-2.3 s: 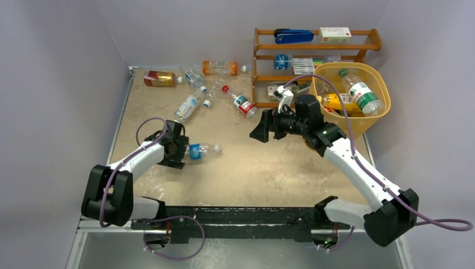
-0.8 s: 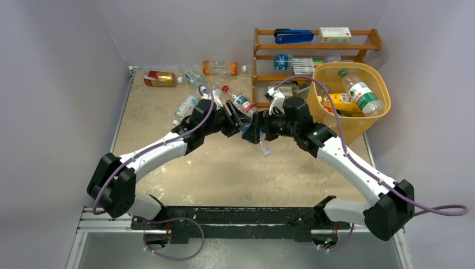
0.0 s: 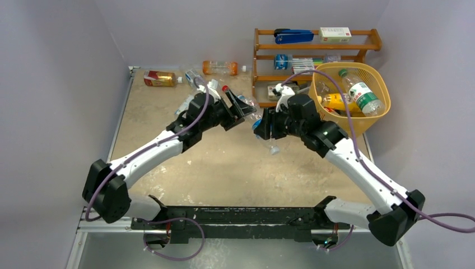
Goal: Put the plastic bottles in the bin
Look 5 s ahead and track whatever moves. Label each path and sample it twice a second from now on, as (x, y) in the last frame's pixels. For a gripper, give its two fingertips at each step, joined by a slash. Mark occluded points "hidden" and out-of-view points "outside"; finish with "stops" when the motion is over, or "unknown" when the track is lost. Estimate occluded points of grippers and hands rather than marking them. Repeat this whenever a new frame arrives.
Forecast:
small blue-label bottle: (262, 132) (309, 81) (326, 75) hidden hidden hidden hidden hidden hidden (341, 101) (341, 101)
red-label bottle with red cap: (241, 103) (241, 103) (241, 103) (241, 103) (241, 103) (241, 103) (241, 103) (241, 103) (241, 103) (239, 103) (235, 111)
left gripper: (256, 110)/(244, 120) (244, 104)/(234, 116) (237, 107)/(227, 118) (235, 106)/(223, 117) (233, 103)/(221, 114) (231, 100)/(219, 111) (231, 105)/(219, 117) (232, 107)/(221, 122) (238, 100)/(228, 117) (242, 97)/(230, 112) (239, 108)/(227, 119)
right gripper: (254, 131)/(266, 140) (300, 87)/(309, 99) (318, 80)/(327, 92) (312, 83)/(327, 95) (300, 85)/(317, 99) (289, 87)/(307, 103) (280, 105)/(297, 118) (279, 122)/(296, 134) (282, 129)/(298, 141) (283, 133)/(297, 144) (281, 138)/(295, 148)

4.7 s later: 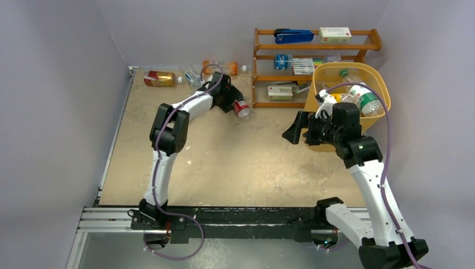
red-label bottle with red cap: (238, 103) (234, 116) (231, 129) (216, 139) (227, 132) (236, 126) (240, 120) (246, 118) (266, 106) (299, 87) (319, 88)
left gripper: (243, 97)/(230, 111) (239, 112)/(228, 123) (236, 124)/(227, 134) (222, 134)/(216, 142) (232, 128)/(224, 137) (241, 122)/(231, 132) (247, 117)/(235, 129) (248, 109)/(234, 122) (239, 101)/(226, 113) (232, 100)/(218, 113) (232, 103)/(217, 115)
right gripper: (282, 134)/(295, 145) (280, 141)/(294, 151) (273, 150)/(289, 157) (269, 141)/(286, 149) (253, 141)/(271, 148) (240, 141)/(259, 147) (237, 143)/(255, 147) (241, 140)/(259, 146) (265, 122)/(280, 133) (293, 101)/(306, 114) (312, 98)/(325, 109)

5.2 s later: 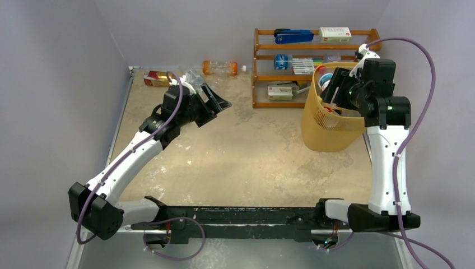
clear bottle with white and blue label: hidden hidden hidden hidden (189, 106) (189, 106) (189, 108) (194, 107) (218, 97) (238, 95) (255, 96)
left gripper: (232, 105)/(217, 117) (232, 105)/(217, 117) (226, 107)/(211, 118) (213, 108)/(198, 116) (200, 109)/(186, 113) (199, 107)/(184, 109) (200, 117)/(183, 117) (203, 121)/(188, 122) (224, 116)/(217, 122) (246, 116)/(240, 122) (264, 119)/(258, 125)
right gripper: (321, 97)/(335, 107) (322, 96)/(341, 105) (319, 77)/(333, 93) (294, 91)/(313, 106) (267, 110)/(292, 123) (267, 114)/(292, 127) (266, 117)/(290, 129) (264, 118)/(288, 129) (263, 114)/(286, 126) (263, 107)/(285, 119) (262, 105)/(283, 117)

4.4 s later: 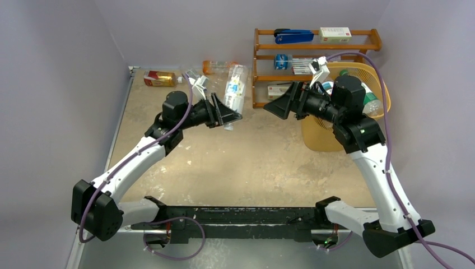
clear bottle with white and blue label: (235, 94) (251, 96) (267, 97) (290, 73) (321, 56) (351, 67) (356, 78) (354, 83) (356, 84) (357, 85) (360, 85)
left gripper: (242, 116)/(236, 122) (260, 119)/(254, 125) (278, 121)/(272, 128) (282, 120)/(279, 125) (276, 120)/(274, 124) (263, 126)/(261, 130) (260, 131)/(259, 134) (259, 131)/(257, 134) (248, 120)/(242, 126) (237, 109)/(227, 117) (227, 99)/(213, 109)
right gripper: (263, 107)/(285, 120) (262, 105)/(284, 118) (261, 103)/(282, 116) (278, 77)/(297, 92) (308, 61)/(324, 74) (340, 69)/(354, 79) (347, 73)/(361, 83) (342, 79)/(357, 89) (328, 77)/(346, 90) (315, 74)/(334, 91) (303, 74)/(323, 93)

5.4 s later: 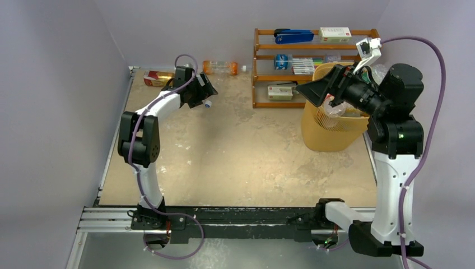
clear unlabeled bottle: (215, 90) (214, 89) (214, 87) (213, 84) (212, 81) (213, 79) (215, 79) (216, 79) (217, 79) (248, 80) (275, 76)
left gripper: (217, 92)/(205, 103) (214, 97)/(203, 106) (211, 102)/(201, 109) (211, 99)/(201, 105) (209, 94)/(200, 97) (211, 94)/(204, 99) (215, 95)/(209, 102) (216, 97)/(210, 104) (217, 99)/(211, 106) (245, 105)/(240, 111) (271, 107)/(267, 112)
right gripper: (296, 88)/(318, 107) (294, 93)/(316, 112) (291, 99)/(313, 117) (291, 104)/(313, 122) (291, 108)/(314, 126) (289, 107)/(311, 123) (287, 106)/(308, 120) (287, 106)/(308, 121) (287, 106)/(308, 122) (285, 103)/(306, 117) (284, 100)/(305, 114)

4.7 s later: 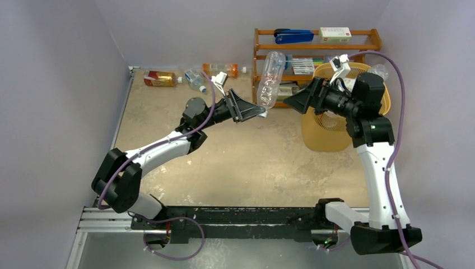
clear unlabeled bottle: (270, 81) (280, 71) (283, 76) (296, 72) (309, 67) (327, 61) (363, 69) (360, 73) (354, 83) (352, 85) (349, 86)
left gripper: (266, 109)/(262, 114) (275, 104)/(271, 110) (278, 107)/(273, 113) (290, 105)/(286, 112) (303, 103)/(300, 110) (296, 97)/(295, 104) (276, 95)/(273, 102) (270, 97)/(268, 103) (269, 97)/(268, 103) stops
right gripper: (283, 100)/(304, 114) (284, 99)/(306, 115) (290, 92)/(312, 113) (294, 80)/(315, 98) (299, 68)/(319, 83) (316, 58)/(332, 69) (358, 59)/(373, 70) (351, 68)/(368, 78) (345, 78)/(362, 87) (339, 73)/(357, 81) (334, 67)/(353, 75)

